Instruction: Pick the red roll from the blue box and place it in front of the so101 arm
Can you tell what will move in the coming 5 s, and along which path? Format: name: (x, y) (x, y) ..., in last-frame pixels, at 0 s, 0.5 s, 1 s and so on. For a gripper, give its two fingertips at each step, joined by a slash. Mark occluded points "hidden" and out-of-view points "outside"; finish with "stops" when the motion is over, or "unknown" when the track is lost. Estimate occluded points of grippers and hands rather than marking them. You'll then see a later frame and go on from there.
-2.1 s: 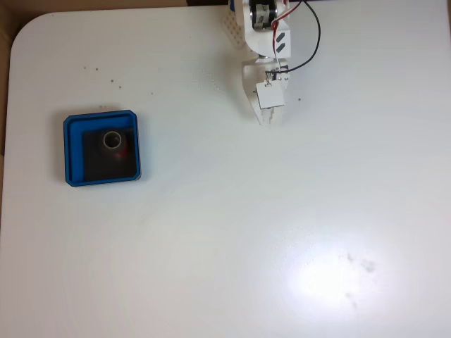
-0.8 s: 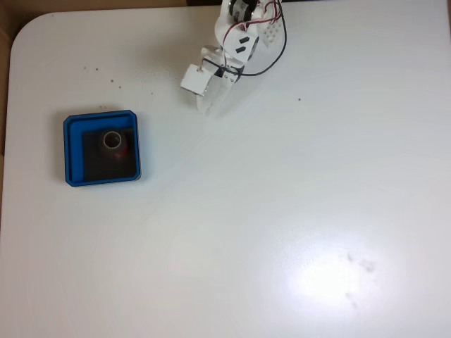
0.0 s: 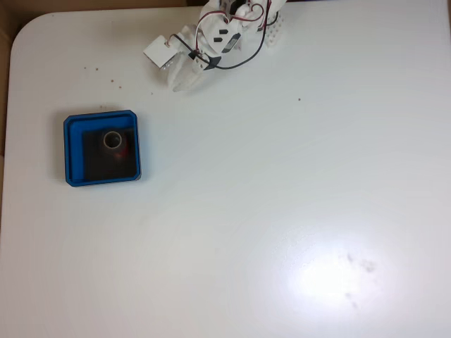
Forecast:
gripper: (167, 86)/(167, 86) (145, 91)/(145, 91) (110, 108)/(110, 108) (88, 135)/(88, 135) (97, 133)/(97, 133) (109, 133)/(109, 133) (110, 136)/(113, 145) (105, 145)/(102, 154) (108, 148)/(103, 156) (118, 155)/(111, 163) (113, 149)/(106, 157)

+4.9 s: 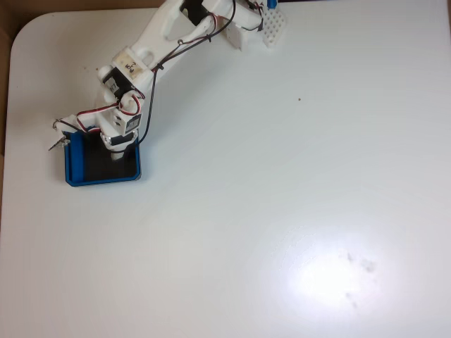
red tape roll: (113, 144) (115, 144) (116, 144) (116, 144) (100, 134) (144, 120) (189, 121) (222, 132) (245, 139) (244, 139) (246, 145)
gripper: (113, 149)/(106, 157) (120, 147)/(114, 155) (125, 145)/(119, 153) (126, 145)/(125, 146) (112, 143)/(111, 144) (127, 136)/(127, 137) (228, 127)/(228, 128) (242, 140)/(243, 141) (254, 146)/(255, 146) (254, 146)/(255, 146) (254, 147)/(257, 151)

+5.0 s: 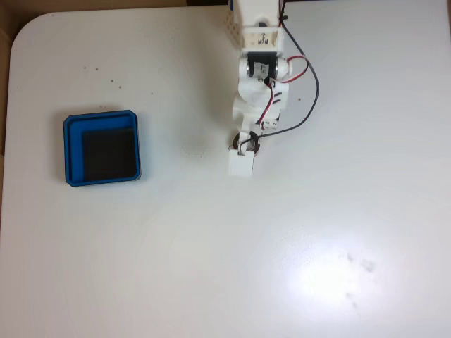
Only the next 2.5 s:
gripper: (254, 147)/(257, 151) (254, 125)/(258, 126) (252, 119)/(257, 120) (257, 120)/(261, 121) (257, 120)/(261, 121) (257, 120)/(257, 120)

